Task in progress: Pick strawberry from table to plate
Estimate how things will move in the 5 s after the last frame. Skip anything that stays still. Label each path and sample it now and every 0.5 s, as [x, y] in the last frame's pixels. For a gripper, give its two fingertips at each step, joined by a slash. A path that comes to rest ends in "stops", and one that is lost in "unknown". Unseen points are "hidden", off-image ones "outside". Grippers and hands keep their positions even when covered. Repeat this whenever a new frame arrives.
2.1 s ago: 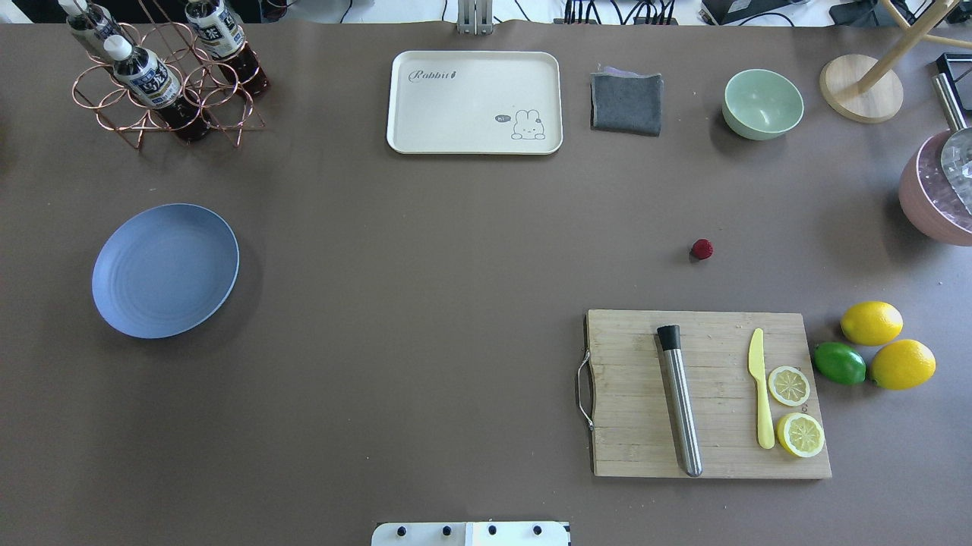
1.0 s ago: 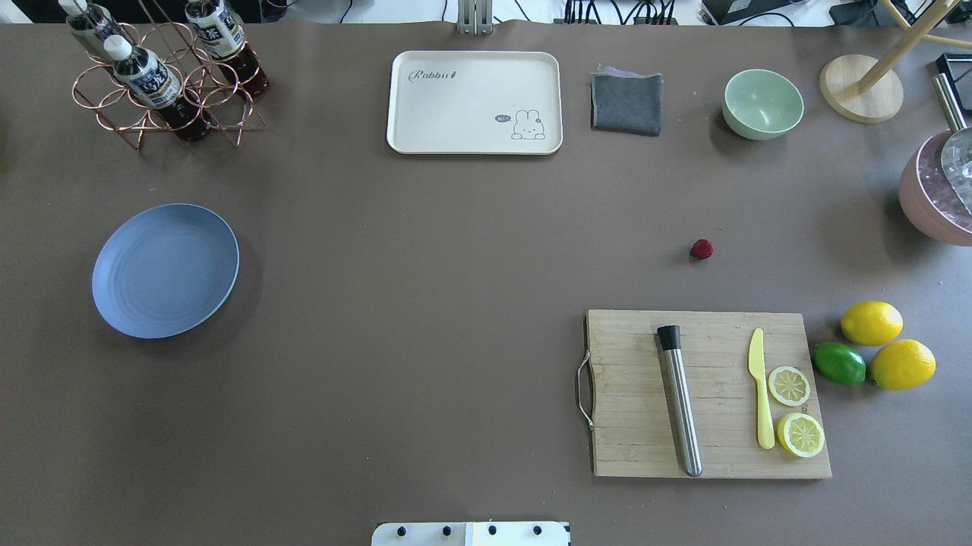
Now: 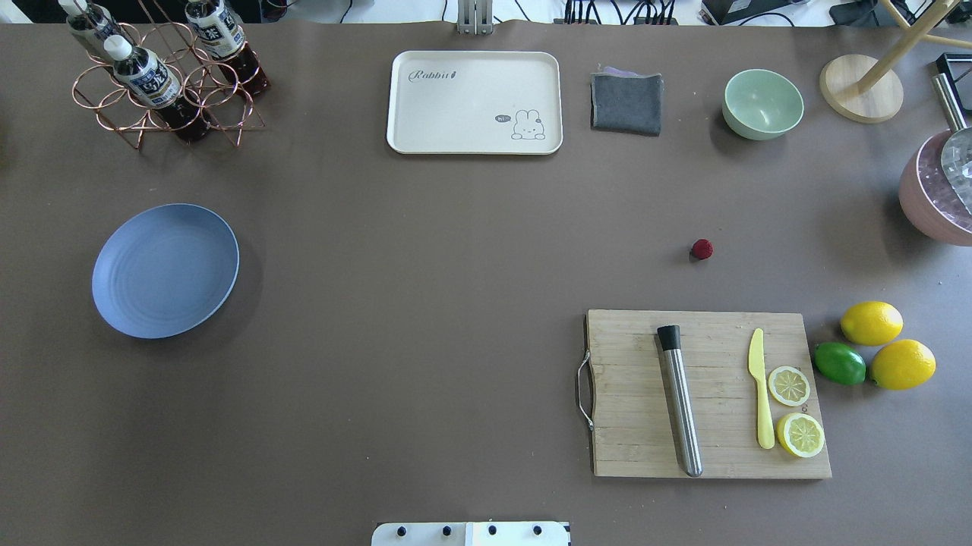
robot's left gripper: outside outside outside outside outside outside [10, 209]/[55, 217] [55, 240]/[98, 245] [86, 254]/[128, 262] [112, 268]/[140, 275] [124, 275]/[132, 277]

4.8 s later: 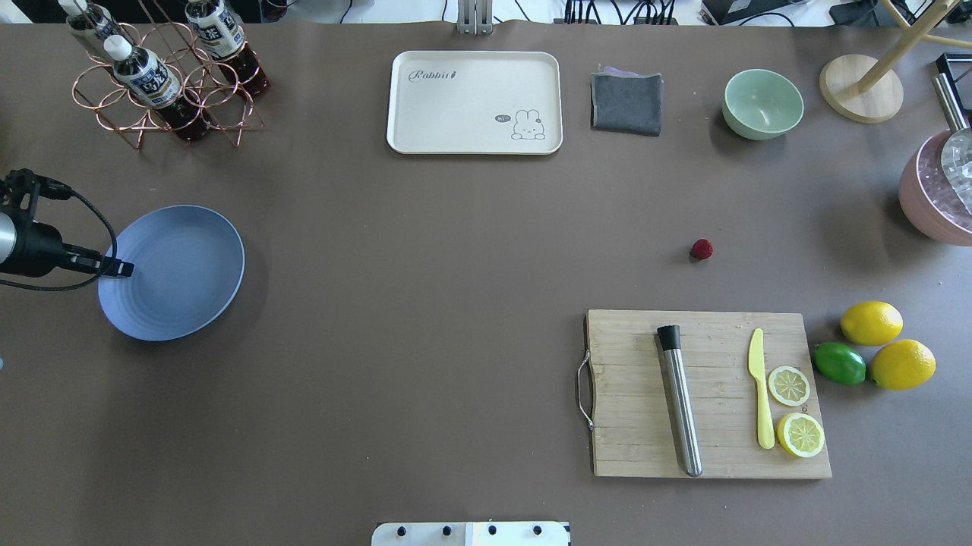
blue plate: [172, 273] [174, 273] [199, 227] [317, 226] [401, 253] [456, 293] [471, 322] stops
robot's left gripper: [121, 273]/[135, 276] [119, 268]/[121, 268] [148, 214]/[149, 214] [243, 220]/[245, 220] [344, 254]/[347, 254] [389, 296]/[391, 296] [404, 324]/[406, 324] [392, 315]/[416, 314] [364, 287]/[421, 283] [355, 274]/[412, 269] [347, 261]/[404, 260]
robot's right gripper: outside outside [956, 132]/outside [889, 139]/[952, 138] [821, 152]/[880, 150] [774, 173]/[832, 174] [760, 186]/[817, 185] [750, 193]/[806, 191] [727, 206]/[781, 205] [703, 224]/[755, 225] [676, 239]/[728, 239]

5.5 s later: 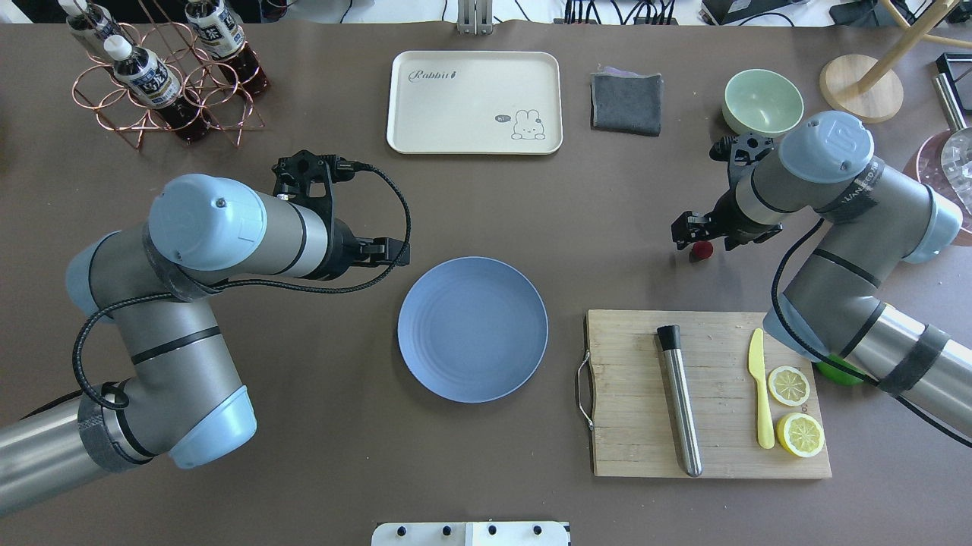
red strawberry: [702, 249] [695, 241] [677, 234] [627, 244] [551, 273] [491, 296] hidden hidden [472, 328] stops
robot's left gripper: [346, 259]/[403, 258] [338, 249]/[395, 247] [257, 204]/[313, 220] [147, 165]/[205, 180] outside/[54, 178] outside outside outside outside outside outside
robot's right gripper: [679, 244]/[726, 245] [688, 241]/[705, 241] [666, 227]/[684, 228] [597, 232]/[616, 233] [503, 274]/[523, 274] [466, 308]/[486, 305] [464, 314]/[483, 312] [462, 324]/[481, 322] [474, 295]/[529, 292] [642, 230]/[697, 224] [861, 187]/[916, 178]

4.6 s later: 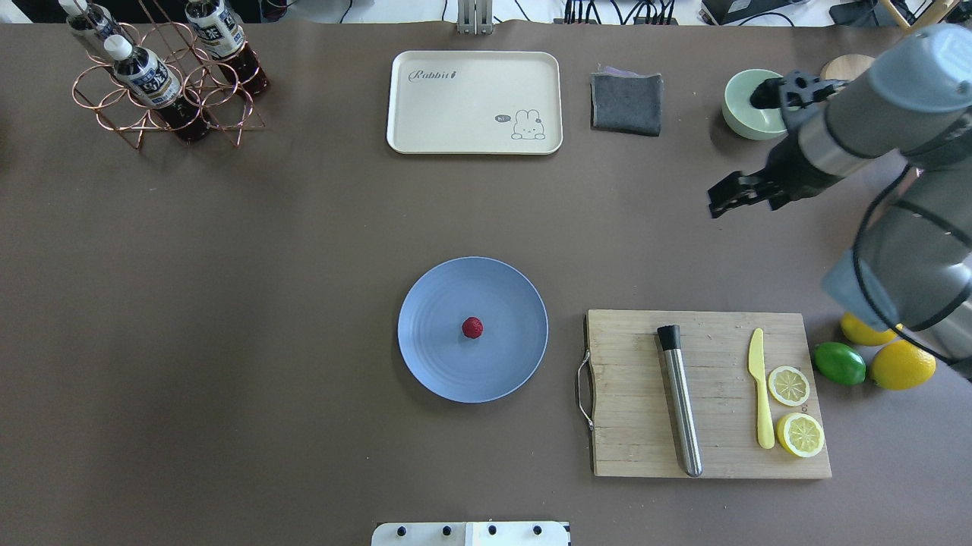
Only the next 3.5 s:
robot's right gripper: [703, 215]/[758, 207] [924, 182]/outside outside outside stops

